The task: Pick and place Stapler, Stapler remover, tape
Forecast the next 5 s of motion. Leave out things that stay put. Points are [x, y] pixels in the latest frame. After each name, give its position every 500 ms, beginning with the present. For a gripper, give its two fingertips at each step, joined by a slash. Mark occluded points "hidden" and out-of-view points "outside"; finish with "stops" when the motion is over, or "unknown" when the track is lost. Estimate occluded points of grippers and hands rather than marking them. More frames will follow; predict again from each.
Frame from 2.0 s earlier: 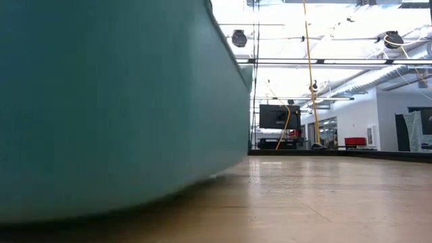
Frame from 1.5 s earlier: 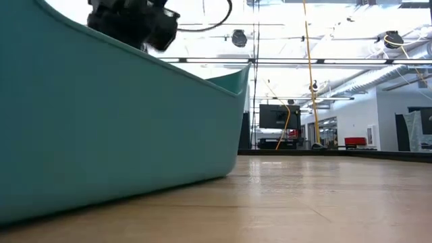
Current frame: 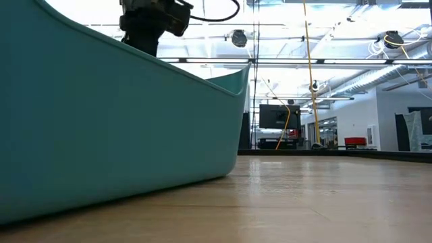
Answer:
teal plastic bin: [101, 120] [100, 119] [100, 118] [127, 119] [174, 121] [195, 122] stops
robot gripper: [121, 122]/[145, 122] [123, 126]/[145, 126] [124, 130]/[145, 130] outside outside outside outside outside outside outside outside

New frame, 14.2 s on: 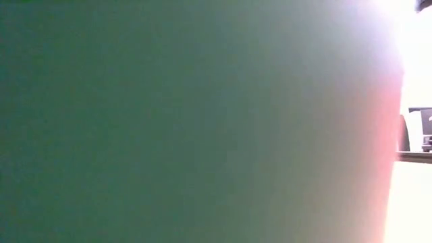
teal plastic bin: [197, 122] [197, 122] [197, 122] [196, 122] [195, 122] [188, 122] stops
robot gripper: outside outside outside outside outside outside [390, 95]/[410, 97] [424, 124]/[431, 123] outside [423, 125]/[429, 126] [395, 103]/[418, 111]

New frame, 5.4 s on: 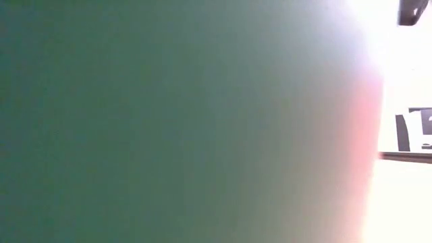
robot gripper: [395, 19]/[408, 24] outside outside outside [396, 54]/[414, 89] [393, 65]/[403, 91] [391, 72]/[394, 92] [391, 70]/[394, 91] [390, 66]/[393, 90] [392, 73]/[412, 90] [391, 68]/[416, 80]

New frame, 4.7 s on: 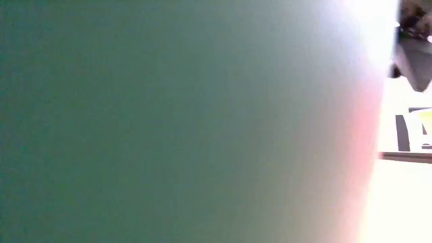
robot gripper: [393, 76]/[420, 90] [390, 62]/[413, 73] [387, 47]/[406, 56] [385, 32]/[399, 39] [373, 80]/[388, 86] [375, 88]/[390, 95] [379, 95]/[393, 103] [380, 104]/[393, 112] [379, 104]/[391, 112] [374, 103]/[388, 110] [372, 102]/[386, 109]

